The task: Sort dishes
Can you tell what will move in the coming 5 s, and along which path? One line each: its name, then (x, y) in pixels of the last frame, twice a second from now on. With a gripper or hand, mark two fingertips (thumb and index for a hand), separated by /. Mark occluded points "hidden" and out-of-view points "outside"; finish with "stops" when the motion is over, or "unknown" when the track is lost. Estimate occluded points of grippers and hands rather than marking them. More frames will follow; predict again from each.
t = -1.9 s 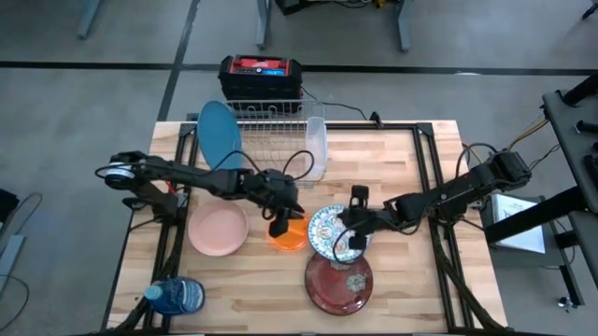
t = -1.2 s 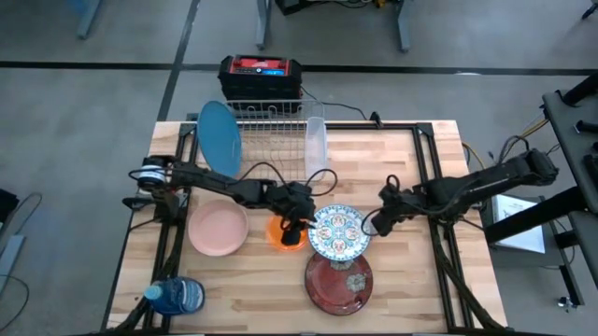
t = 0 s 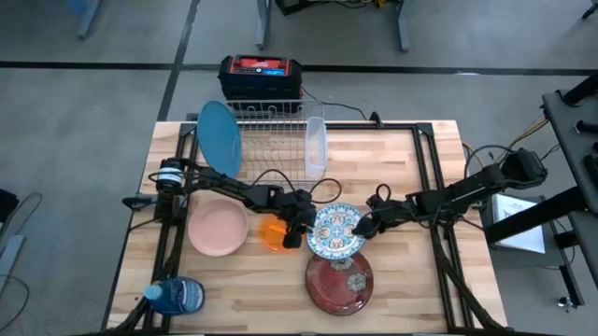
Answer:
blue and white patterned plate: (335, 231) (335, 228) (335, 228) (336, 228) (337, 229) (338, 230) (339, 229) (346, 211) (354, 218) (349, 230) (346, 183)
robot's left gripper: (314, 229)/(313, 233) (317, 227)/(316, 232) (319, 226)/(318, 230) (320, 225)/(319, 229) (321, 224)/(321, 229) (323, 222)/(322, 227) (324, 219)/(323, 223) (315, 203)/(313, 208) (284, 182)/(282, 189) (270, 175)/(268, 183) (267, 145)/(268, 152)
robot's right gripper: (351, 232)/(357, 229) (348, 223)/(349, 223) (349, 221)/(349, 221) (349, 222)/(349, 222) (349, 222)/(349, 221) (349, 222)/(349, 221) (351, 220)/(351, 219) (360, 199)/(360, 198) (372, 214)/(372, 214) (363, 228)/(363, 227) (363, 178)/(363, 177)

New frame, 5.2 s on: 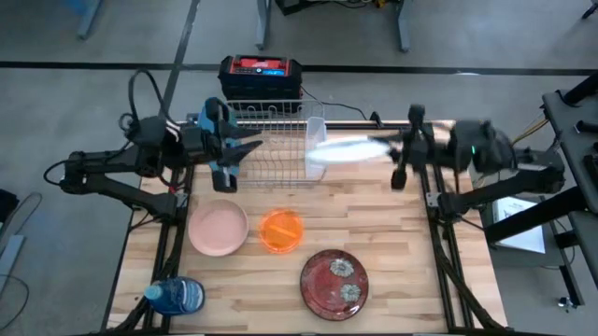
blue and white patterned plate: (348, 151) (310, 123) (279, 111) (270, 115) (273, 120) (272, 120) (270, 119) (270, 120) (268, 121) (263, 121) (247, 124)
human hand on the right: outside (368, 334)/(377, 328) (331, 324)/(332, 318) (311, 323)/(310, 316) (314, 332)/(313, 325) (311, 333)/(313, 326) (309, 333)/(314, 325) (310, 334)/(315, 326) (315, 333)/(319, 325) (330, 327)/(332, 313) (358, 331)/(356, 322)
robot's left gripper: (260, 132)/(261, 139) (239, 109)/(241, 117) (229, 100)/(232, 108) (252, 128)/(255, 134) (245, 122)/(253, 133) (239, 118)/(251, 133) (244, 128)/(253, 145) (247, 124)/(258, 138) (255, 129)/(257, 130) (248, 127)/(250, 128) (231, 130)/(233, 131)
robot's right gripper: (366, 140)/(366, 139) (324, 105)/(324, 104) (286, 91)/(286, 90) (279, 101)/(278, 100) (281, 107)/(281, 106) (281, 106)/(280, 105) (281, 104)/(281, 103) (277, 107)/(276, 106) (277, 113)/(276, 108) (296, 94)/(294, 81) (320, 87)/(322, 76)

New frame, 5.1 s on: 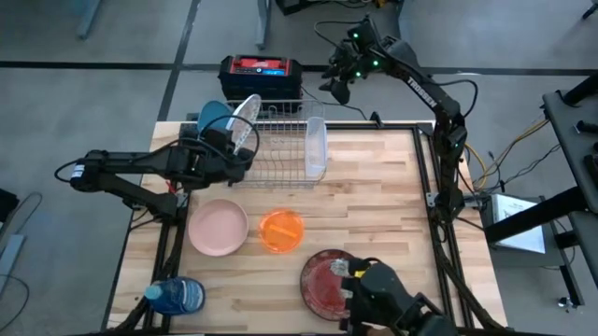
blue and white patterned plate: (244, 124) (241, 128) (237, 130) (236, 132) (236, 136) (236, 141) stops
human hand on the left: outside outside outside outside outside outside (84, 164)/(86, 175) (106, 126)/(109, 136) (89, 42)/(95, 49) outside outside
robot's left gripper: (230, 130)/(231, 131) (228, 134)/(230, 135) (226, 138)/(227, 138) (227, 138)/(229, 139) (229, 142)/(230, 142) (232, 147)/(234, 147) (233, 148)/(237, 149) (231, 148)/(239, 149) (230, 137)/(239, 140) (239, 125)/(247, 131) (260, 160)/(263, 169)
robot's right gripper: (320, 89)/(322, 79) (322, 99)/(323, 89) (322, 99)/(324, 89) (322, 101)/(324, 91) (323, 102)/(324, 92) (324, 102)/(325, 92) (324, 102)/(325, 93) (324, 102)/(325, 93) (328, 103)/(329, 94) (345, 132)/(346, 123) (358, 188)/(360, 178)

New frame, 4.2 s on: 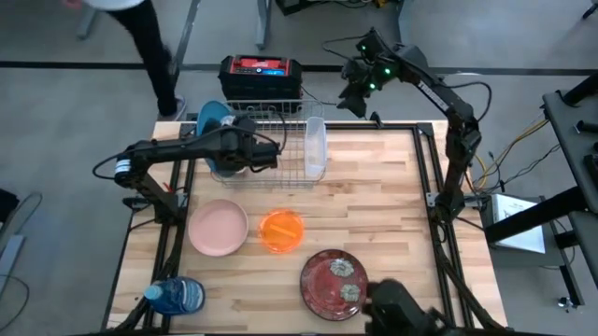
dark red floral plate: (334, 285) (334, 285) (334, 285) (334, 285) (334, 285) (334, 285) (339, 286) (343, 281) (344, 270) (345, 261) (345, 261)
robot's left gripper: (233, 130)/(242, 134) (242, 132)/(249, 139) (270, 173)/(272, 183) (276, 182)/(278, 193) (277, 190)/(278, 201) (275, 194)/(277, 204) (274, 198)/(276, 208) (284, 203)/(286, 213) (302, 223)/(305, 232) (306, 235)/(308, 244) (320, 247)/(320, 255)
robot's right gripper: (337, 108)/(338, 99) (351, 157)/(352, 147) (357, 208)/(357, 198) (352, 247)/(351, 236) (345, 257)/(345, 246) (343, 262)/(343, 252) (342, 255)/(342, 254) (342, 243)/(342, 243) (342, 227)/(342, 227) (363, 225)/(363, 225) (369, 237)/(372, 232)

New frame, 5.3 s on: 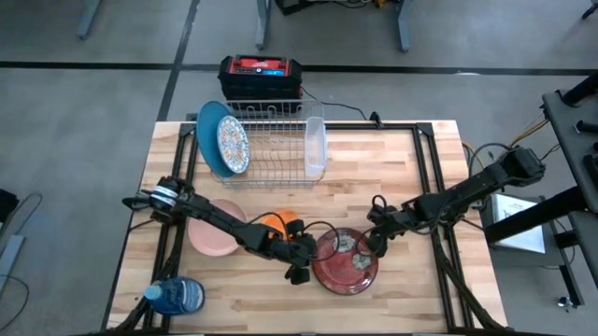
dark red floral plate: (345, 261) (345, 261) (346, 264) (346, 262) (339, 248) (330, 231) (322, 217) (324, 215) (320, 201) (308, 178) (282, 154)
robot's left gripper: (316, 250)/(317, 257) (316, 252)/(317, 259) (317, 250)/(318, 257) (320, 247)/(321, 255) (316, 216)/(319, 227) (311, 212)/(315, 227) (311, 209)/(316, 221) (314, 213)/(314, 215) (312, 193)/(313, 194) (296, 173)/(297, 174) (267, 151)/(268, 151)
robot's right gripper: (365, 243)/(370, 234) (355, 253)/(359, 244) (354, 248)/(355, 245) (354, 243)/(354, 243) (346, 215)/(346, 215) (337, 204)/(337, 204) (336, 204)/(336, 204) (336, 206)/(336, 203) (349, 186)/(352, 176) (363, 172)/(370, 158) (359, 176)/(366, 163)

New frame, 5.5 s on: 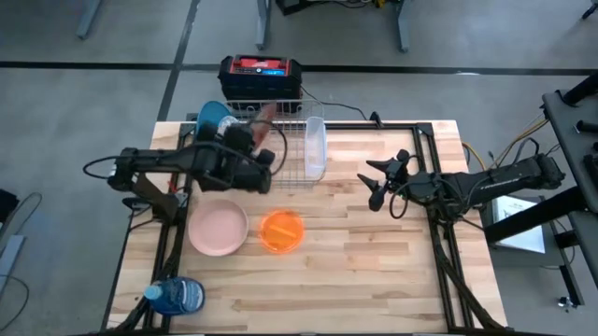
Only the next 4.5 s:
dark red floral plate: (260, 132) (245, 126) (244, 129) (244, 133) (246, 136) (249, 139) (250, 142) (247, 143) stops
human hand on the left: outside outside outside outside outside outside outside (86, 64)/(98, 71) (46, 178)/(67, 182) outside
robot's left gripper: (246, 126)/(247, 126) (232, 122)/(233, 122) (232, 123)/(234, 123) (235, 129)/(237, 129) (237, 133)/(238, 134) (240, 137)/(242, 138) (242, 139)/(245, 140) (238, 138)/(246, 140) (234, 133)/(243, 135) (238, 125)/(247, 129)
robot's right gripper: (358, 174)/(366, 162) (360, 166)/(368, 155) stops

